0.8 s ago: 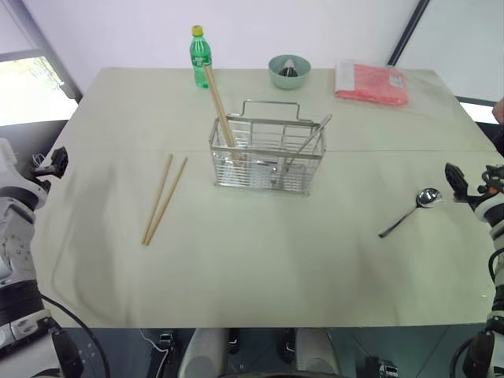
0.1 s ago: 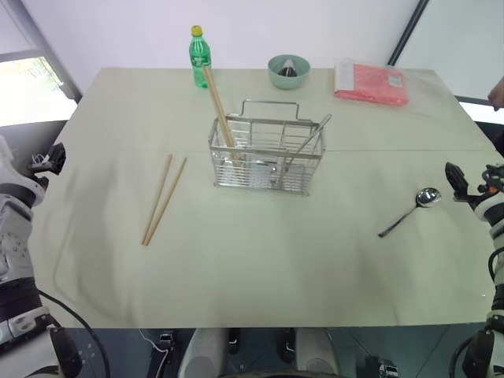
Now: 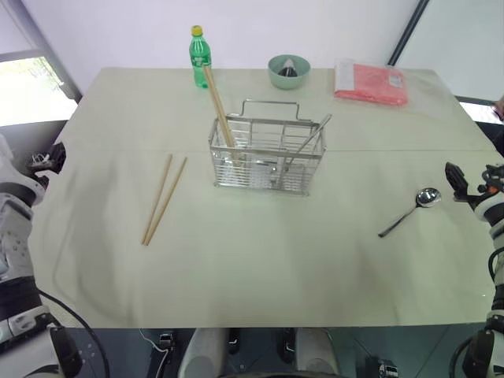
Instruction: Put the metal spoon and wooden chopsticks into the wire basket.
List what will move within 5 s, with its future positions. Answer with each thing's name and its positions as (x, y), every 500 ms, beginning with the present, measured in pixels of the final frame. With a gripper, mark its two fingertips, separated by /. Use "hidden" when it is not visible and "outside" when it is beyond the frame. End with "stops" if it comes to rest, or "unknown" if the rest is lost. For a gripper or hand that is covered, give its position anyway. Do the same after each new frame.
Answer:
metal spoon: (413, 210) (410, 209) (406, 205) (406, 205) (379, 204) (352, 204) (304, 108) (290, 138) (288, 150) (291, 151) (294, 152)
left gripper: (62, 143)/(54, 148) (111, 88)/(76, 83) (235, 224)/(226, 185) (244, 225)/(235, 182) (242, 199)/(231, 158) (241, 172)/(226, 135) (247, 160)/(233, 123) (246, 149)/(228, 113) (202, 85)/(174, 72) (184, 109)/(158, 103) (174, 158)/(155, 155)
right gripper: (447, 163)/(487, 166) (436, 132)/(475, 114) (407, 206)/(398, 172) (406, 223)/(390, 191) (373, 214)/(365, 194) (340, 204)/(340, 196) (297, 109)/(300, 104) (281, 98)/(295, 86) (327, 31)/(345, 23) (339, 62)/(349, 45) (340, 121)/(339, 93)

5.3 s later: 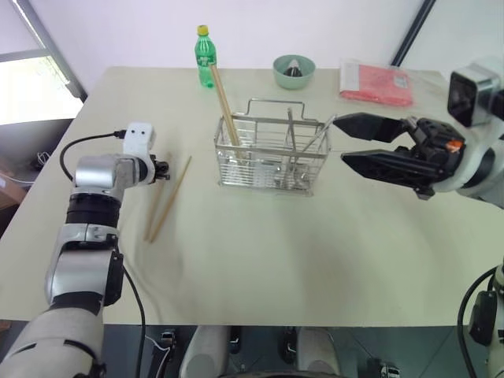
wooden chopstick: (159, 196) (180, 133) (211, 55) (237, 67) (243, 84) (248, 101) (249, 104) stops
wooden chopstick: (171, 199) (171, 199) (171, 199) (170, 198) (171, 198) (172, 198) (172, 198) (172, 198) (175, 126) (206, 65) (244, 96)
left gripper: (169, 187)/(154, 186) outside outside (222, 19)/(210, 18) (207, 50)/(186, 47) (191, 80)/(162, 76) (193, 148)/(171, 144) (186, 169)/(176, 167) (169, 94)/(163, 93) (198, 2)/(184, 4) (259, 5)/(235, 10)
right gripper: (341, 157)/(333, 121) (345, 148)/(340, 117) (350, 139)/(348, 112) (358, 128)/(358, 104) (360, 122)/(361, 101) (363, 115)/(364, 98) (357, 128)/(357, 107) (351, 145)/(352, 120) (351, 146)/(352, 120) (355, 138)/(357, 115) (359, 135)/(363, 114)

